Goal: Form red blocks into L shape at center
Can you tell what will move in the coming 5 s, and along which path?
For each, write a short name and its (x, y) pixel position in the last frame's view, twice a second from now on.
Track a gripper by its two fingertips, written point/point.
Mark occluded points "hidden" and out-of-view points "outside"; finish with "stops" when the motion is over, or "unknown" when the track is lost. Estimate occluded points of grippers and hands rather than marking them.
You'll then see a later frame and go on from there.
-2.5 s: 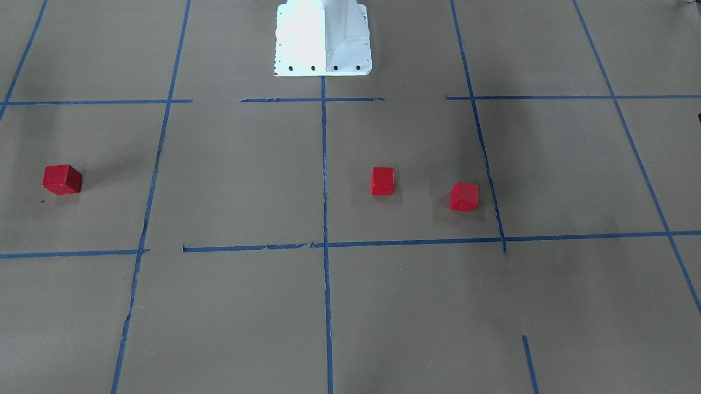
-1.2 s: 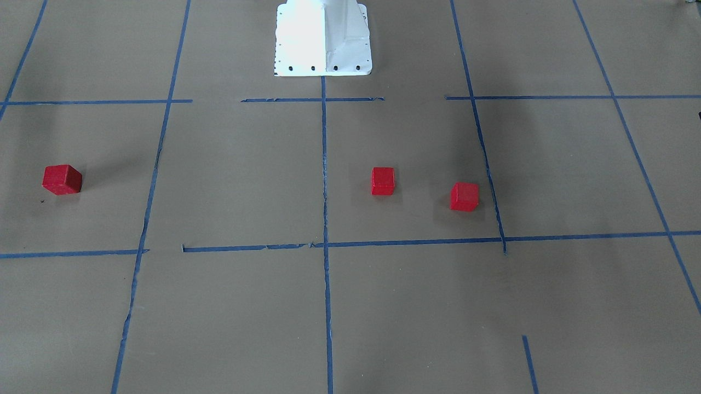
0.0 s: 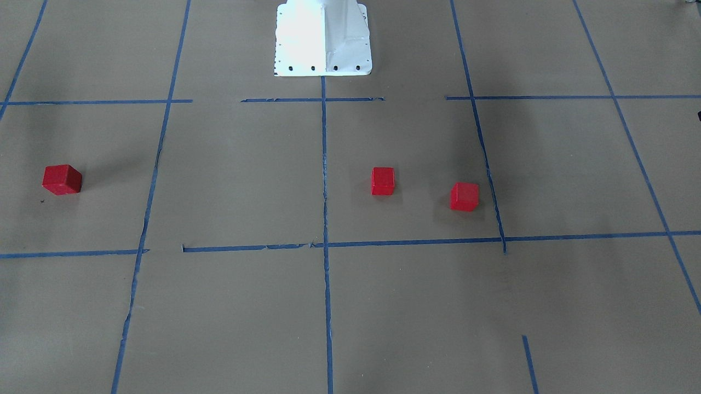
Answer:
red block: (62, 180) (62, 180) (62, 180) (62, 180) (81, 182) (100, 184) (136, 183) (218, 170) (300, 157) (312, 154) (318, 153)
robot's right gripper: outside (37, 167)/outside (65, 177)/(23, 186) (72, 178)/(31, 187) (77, 179)/(40, 188) (84, 183)/(60, 189) (152, 183)/(129, 189) (259, 164)/(236, 166) (316, 158)/(293, 157) (324, 160)/(302, 160) (330, 157)/(308, 157)

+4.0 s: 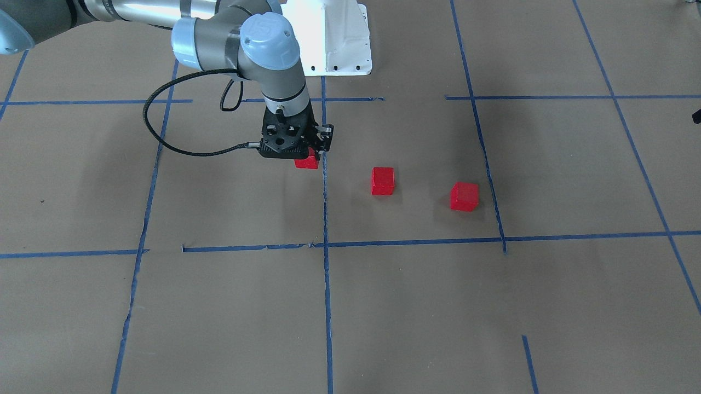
red block: (307, 155) (313, 154) (319, 153) (321, 153) stops
robot's left gripper: outside/(699, 119) outside/(699, 118) outside/(698, 118) outside/(698, 118) outside/(697, 118) outside/(698, 117) outside/(698, 117) outside/(684, 122) (626, 158)/(586, 144) (491, 158)/(452, 146) (425, 164)/(387, 157)
robot's right gripper: (317, 158)/(295, 157) (324, 160)/(302, 159) (330, 157)/(308, 156) (332, 157)/(310, 157) (335, 157)/(314, 156) (335, 156)/(314, 155) (341, 154)/(308, 154) (337, 148)/(298, 150) (279, 142)/(238, 143) (241, 138)/(201, 137) (228, 141)/(188, 139)

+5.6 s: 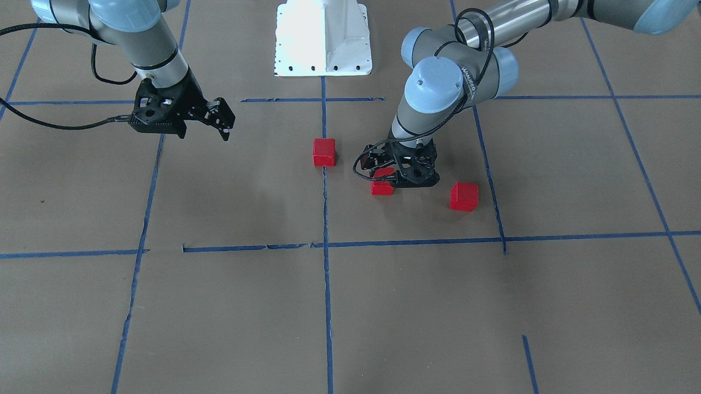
red block: (382, 181) (382, 181) (382, 181) (377, 180) (360, 177) (342, 175) (329, 172) (328, 169) stops
robot's left gripper: (409, 175)/(372, 176) (404, 177)/(367, 178) (401, 181)/(366, 182) (390, 183)/(369, 183) (369, 185)/(346, 186) (343, 175)/(321, 176) (339, 171)/(318, 172) (338, 169)/(317, 170) stops
robot's right gripper: (226, 139)/(186, 137) (224, 139)/(184, 137) (224, 139)/(185, 137) (226, 139)/(186, 137) (222, 138)/(182, 136) (204, 138)/(163, 135) stops

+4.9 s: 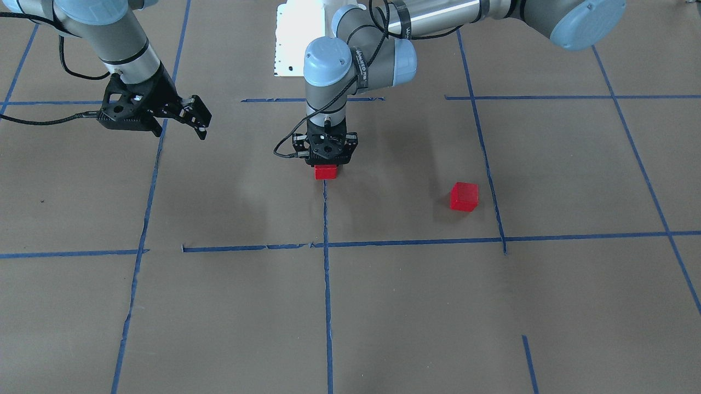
robot's left gripper: (336, 166)/(315, 166) (335, 165)/(314, 165) (337, 163)/(312, 164) (341, 162)/(304, 162) (375, 177)/(335, 176) (470, 204)/(427, 197) (500, 199)/(460, 193) (488, 193)/(450, 192) (482, 195)/(444, 194) stops

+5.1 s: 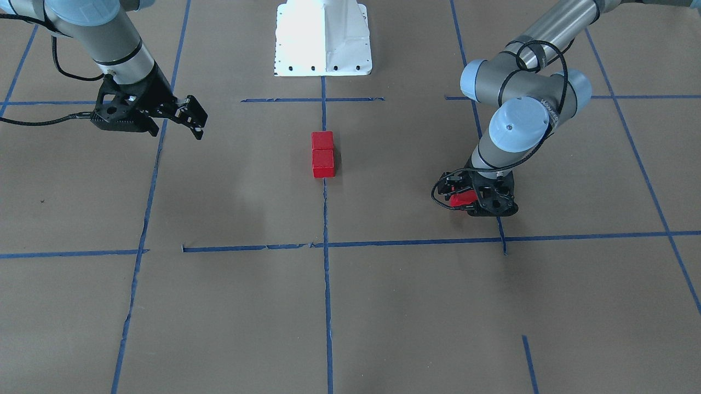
red block: (464, 197) (445, 197) (425, 197) (403, 185) (382, 172) (364, 163) (356, 162) (348, 162) stops
robot's left gripper: (486, 198)/(449, 198) (472, 200)/(450, 200) (440, 197)/(418, 201) (396, 173)/(381, 187) (379, 159)/(374, 177) (368, 155)/(368, 174) (356, 154)/(358, 172) (350, 155)/(352, 173) stops
robot's right gripper: (200, 137)/(159, 135) (200, 136)/(159, 134) (199, 136)/(158, 133) (188, 138)/(147, 135) stops

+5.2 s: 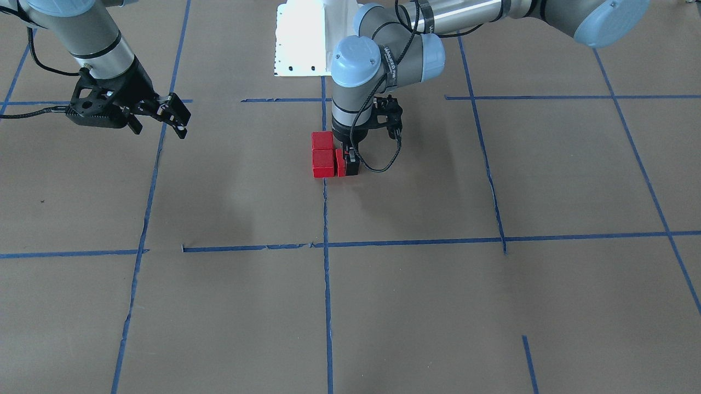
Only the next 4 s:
robot's left gripper: (345, 145)/(349, 176) (346, 143)/(346, 175) (382, 137)/(368, 167) (455, 149)/(425, 169) (553, 171)/(513, 179) (662, 169)/(616, 165) outside outside outside
robot's right gripper: (183, 136)/(142, 132) (181, 136)/(140, 132) (149, 142)/(106, 138) (65, 159)/(19, 158) outside outside outside outside outside

